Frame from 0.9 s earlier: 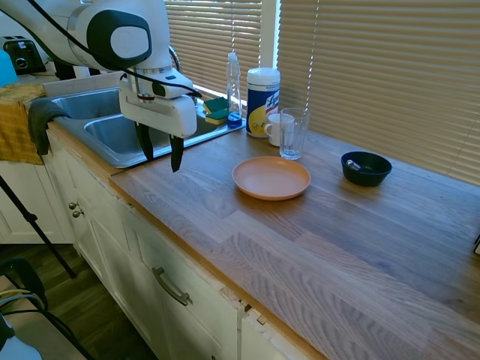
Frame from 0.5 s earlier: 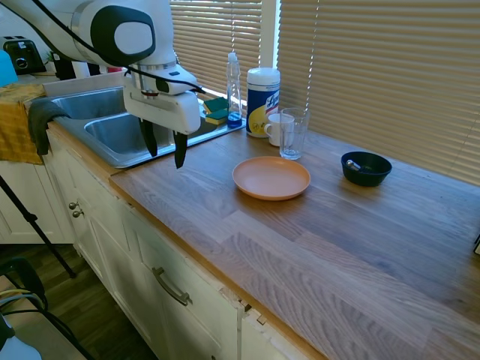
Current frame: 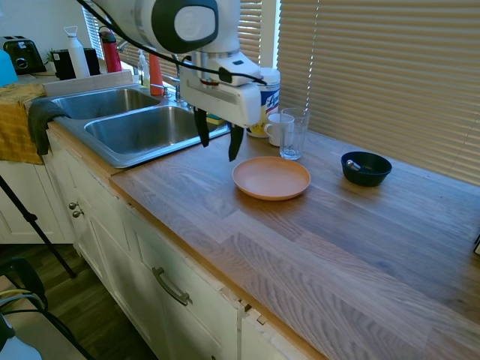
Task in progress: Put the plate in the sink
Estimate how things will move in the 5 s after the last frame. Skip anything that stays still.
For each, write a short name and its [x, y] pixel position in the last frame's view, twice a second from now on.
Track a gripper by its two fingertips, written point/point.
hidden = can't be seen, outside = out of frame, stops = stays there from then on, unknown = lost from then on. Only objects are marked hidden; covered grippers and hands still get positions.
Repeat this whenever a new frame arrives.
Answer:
orange plate: [271, 178] [271, 178] [271, 178] [270, 178] [268, 177] [262, 175] [254, 173] [233, 151] [201, 115] [181, 106] [157, 105]
gripper: [239, 158]/[215, 145] [291, 182]/[265, 164] [303, 193]/[278, 173] [304, 194]/[280, 173] [298, 193]/[281, 177] [291, 189]/[285, 184] [281, 186]/[281, 186] [266, 171]/[266, 171] [225, 122]/[225, 122] [206, 112]/[206, 112] [179, 108]/[179, 108]

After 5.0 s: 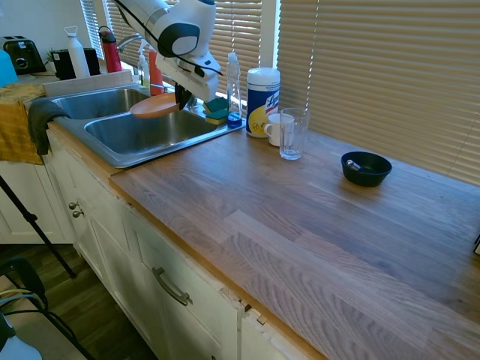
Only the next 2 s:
orange plate: [157, 105] [151, 135] [154, 144] hidden hidden
gripper: [179, 108]/[179, 108] [174, 133]/[174, 133] [176, 140]/[176, 140] [180, 138]/[174, 136] [183, 125]/[170, 118]

